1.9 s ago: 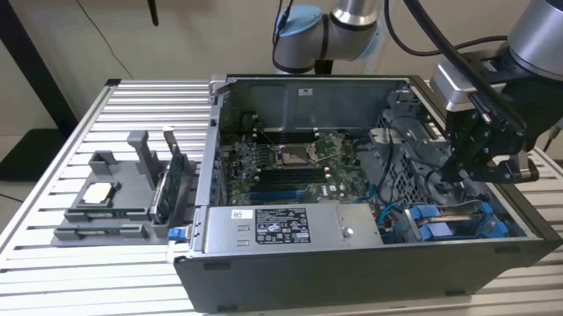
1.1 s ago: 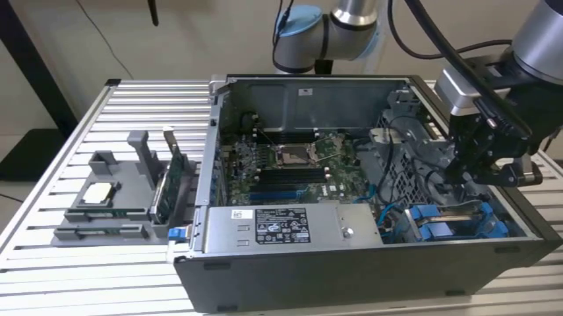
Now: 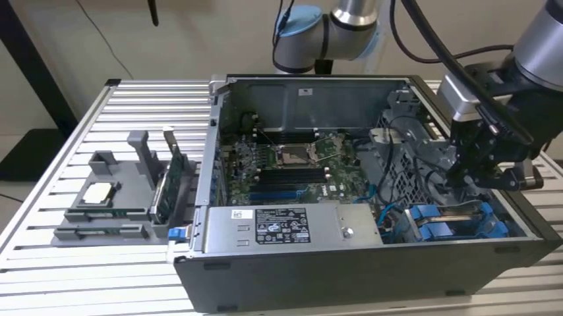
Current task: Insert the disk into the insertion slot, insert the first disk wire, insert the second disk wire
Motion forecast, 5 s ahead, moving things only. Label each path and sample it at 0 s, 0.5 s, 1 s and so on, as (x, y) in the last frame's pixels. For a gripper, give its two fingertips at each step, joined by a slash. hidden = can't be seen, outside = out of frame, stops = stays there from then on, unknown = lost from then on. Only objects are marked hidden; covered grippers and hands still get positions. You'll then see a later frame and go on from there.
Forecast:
black disk cable with connector: (428, 167) (429, 167) (430, 167) (432, 168) (435, 169) (437, 169) (439, 169) (442, 169) (444, 169) stops
gripper: (454, 177)/(457, 183) (454, 179)/(457, 184) (453, 180)/(457, 186) (456, 181)/(459, 187) (459, 182)/(463, 188) (461, 185)/(465, 191) (464, 191)/(468, 197) (464, 193)/(468, 199) (466, 194)/(469, 200) stops

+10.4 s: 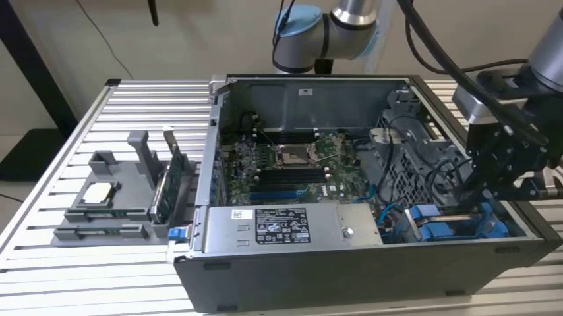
gripper: (471, 188)/(477, 198) (476, 182)/(482, 192) (477, 180)/(483, 191) (477, 180)/(484, 191) (476, 177)/(483, 188) (474, 173)/(481, 183) (473, 170)/(479, 180) (479, 168)/(486, 178) (482, 167)/(489, 177) (484, 166)/(491, 176) (490, 166)/(497, 175)

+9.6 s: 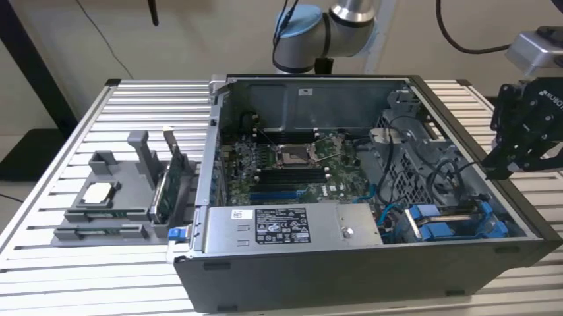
black disk cable with connector: (462, 169) (461, 169) (461, 169) (461, 169) (460, 168) (459, 167) (459, 167) (455, 166) (450, 164) (445, 164) (442, 166)
gripper: (489, 165)/(497, 176) (488, 167)/(496, 178) (490, 169)/(494, 175) (490, 170)/(494, 175) (491, 171)/(493, 174) (491, 170)/(493, 173) (488, 168)/(490, 171) (480, 168)/(483, 171) (472, 168)/(475, 171) (464, 168)/(467, 171) (456, 168)/(458, 171)

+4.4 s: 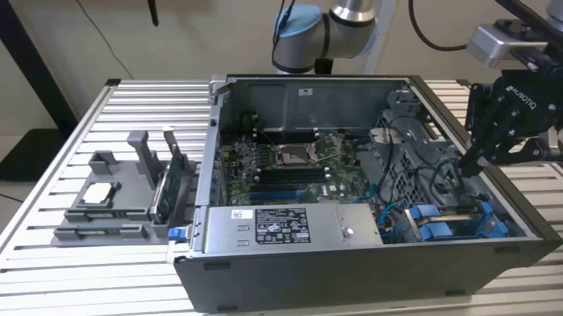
black disk cable with connector: (446, 163) (443, 165) (439, 167) (436, 169) (433, 171) (431, 172) (431, 172) (431, 173) (432, 175) stops
gripper: (466, 168)/(468, 171) (458, 168)/(460, 171) (451, 169)/(453, 172) (450, 173)/(452, 176) (451, 180)/(453, 183) (450, 182)/(452, 186) (450, 182)/(452, 186) (450, 184)/(453, 187) (451, 186)/(453, 190) (452, 188)/(454, 192) (452, 190)/(454, 194)

